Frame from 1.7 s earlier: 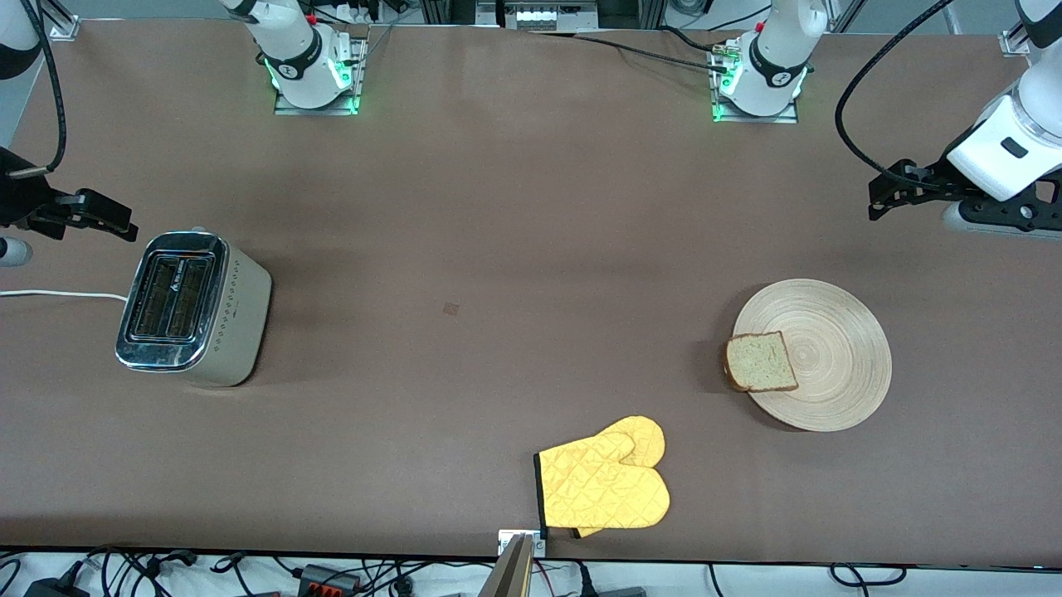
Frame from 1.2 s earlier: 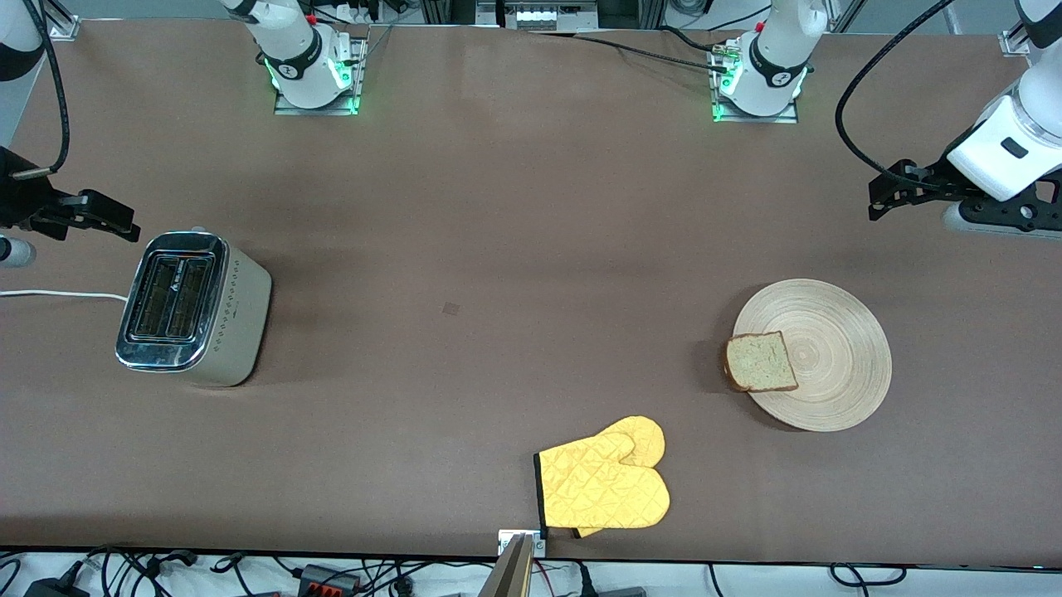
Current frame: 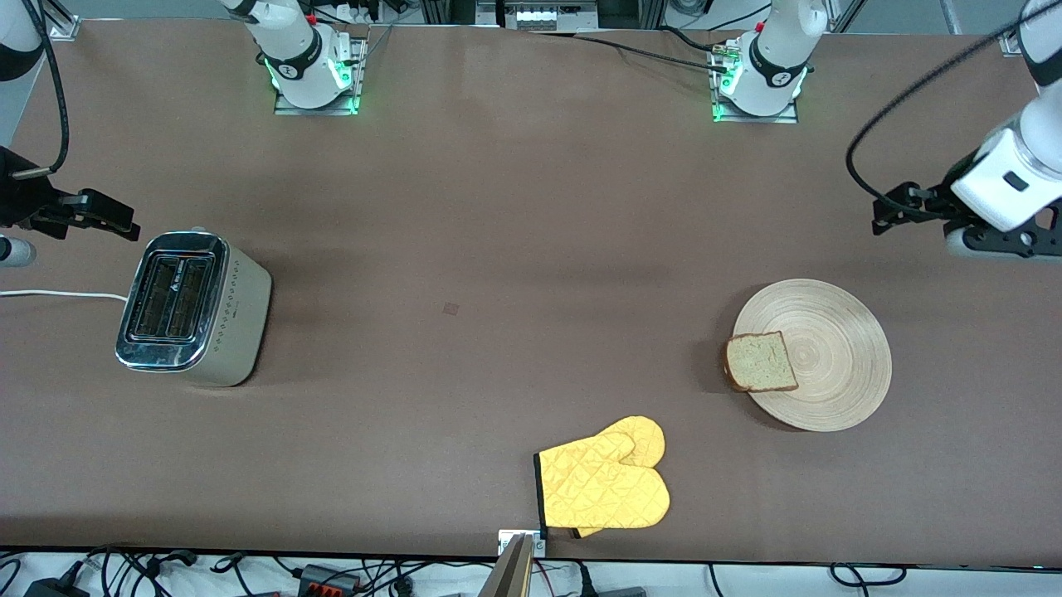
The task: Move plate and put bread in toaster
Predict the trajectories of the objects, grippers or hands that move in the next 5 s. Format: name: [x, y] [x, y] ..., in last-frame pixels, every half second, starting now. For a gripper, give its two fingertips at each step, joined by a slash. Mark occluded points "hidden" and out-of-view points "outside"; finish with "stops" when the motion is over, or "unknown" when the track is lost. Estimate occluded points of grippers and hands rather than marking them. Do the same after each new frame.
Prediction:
round wooden plate: [811, 355] [811, 355] [811, 355] [811, 355] [811, 355] [812, 355] [803, 349] [753, 332] [664, 322] [571, 323] [529, 313]
slice of bread: [760, 362] [760, 362] [760, 362] [760, 362] [760, 362] [760, 362] [748, 355] [697, 331] [607, 314] [514, 317] [475, 312]
robot's left gripper: [878, 229]/[942, 233] [922, 263]/[979, 261] [924, 305]/[959, 308] [920, 331]/[938, 337] [895, 347]/[905, 353] [867, 344]/[870, 345] [867, 340]/[867, 341] [820, 334]/[820, 335] [717, 326]/[717, 327] [629, 327]/[630, 328] [588, 314]/[590, 315]

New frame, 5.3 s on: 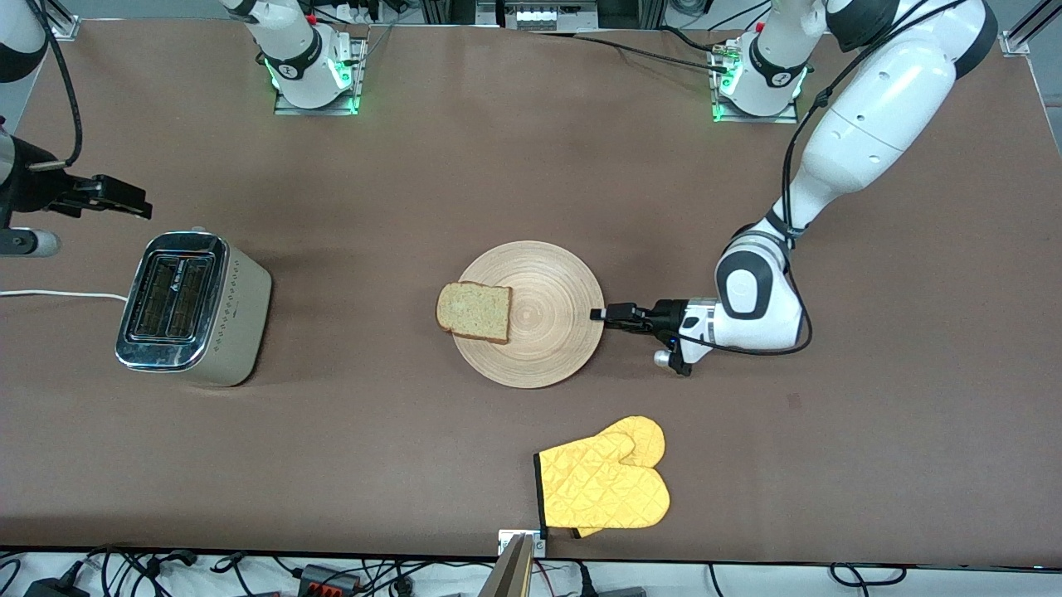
robot's left gripper: [591, 315]/[601, 321] [675, 308]/[689, 328] [750, 294]/[779, 318] [831, 263]/[891, 283] [898, 229]/[968, 235] [888, 222]/[958, 228] [889, 213]/[958, 219] stops
robot's right gripper: [84, 210]/[147, 213] [177, 215]/[230, 211] [275, 252]/[320, 259] [326, 279]/[361, 291] [358, 282]/[388, 290] [385, 292]/[413, 292] [411, 299]/[438, 297] [418, 309]/[442, 306] [427, 314]/[448, 312] [435, 318]/[452, 317] [442, 318]/[453, 317]

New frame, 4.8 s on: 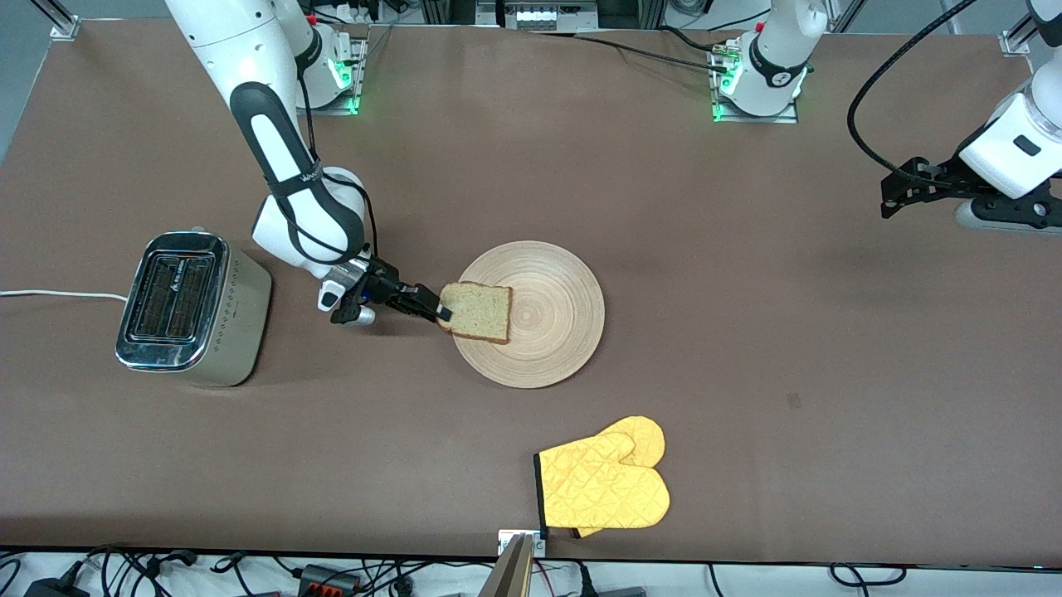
slice of bread: [475, 312] [474, 312] [460, 325] [446, 337] [375, 309] [287, 270] [170, 247] [163, 269] [157, 291] [160, 301] [163, 306]
robot's right gripper: [439, 319]/[452, 318] [445, 318]/[453, 317] [444, 329]/[446, 328] [418, 340]/[421, 340] [388, 346]/[391, 346] [263, 288]/[267, 287] [143, 260]/[148, 261] [103, 279]/[109, 280] [116, 304]/[122, 305] [133, 316]/[138, 317] [147, 328]/[152, 328]

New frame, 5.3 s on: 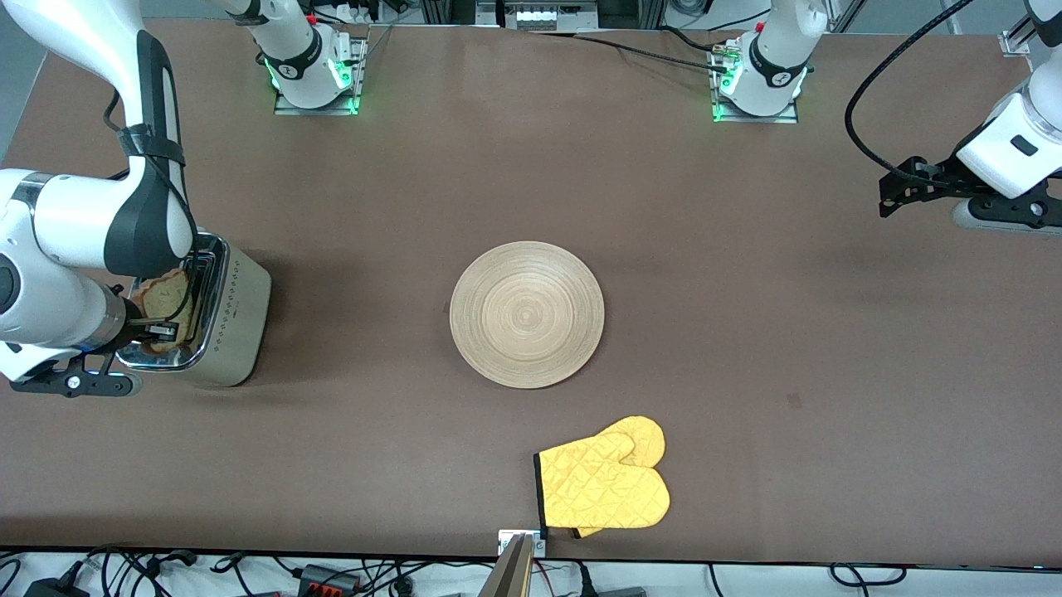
slice of bread: [161, 307] [161, 310] [166, 304] [179, 296] stops
robot's right gripper: [150, 332]/[155, 332] [146, 338]/[151, 338] [155, 323]/[160, 324] [157, 315]/[165, 317] [149, 299]/[193, 306] [112, 296]/[173, 302] [101, 300]/[164, 306] [67, 292]/[130, 300] outside/[45, 216] outside outside/[15, 213]

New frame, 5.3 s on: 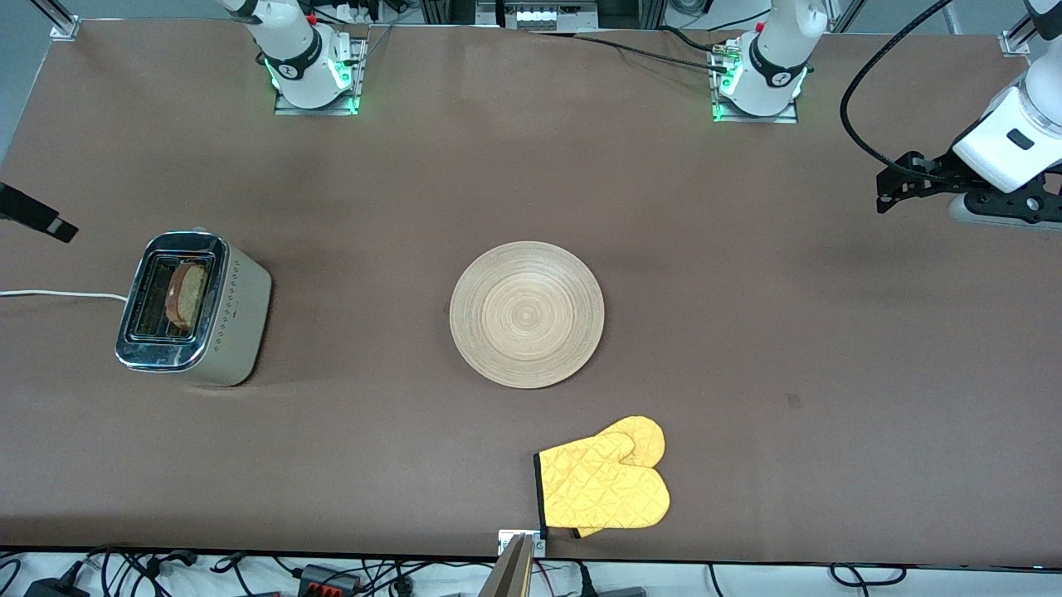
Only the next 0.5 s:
robot's right gripper: [22, 213]/[72, 236] [64, 240]/[115, 259]

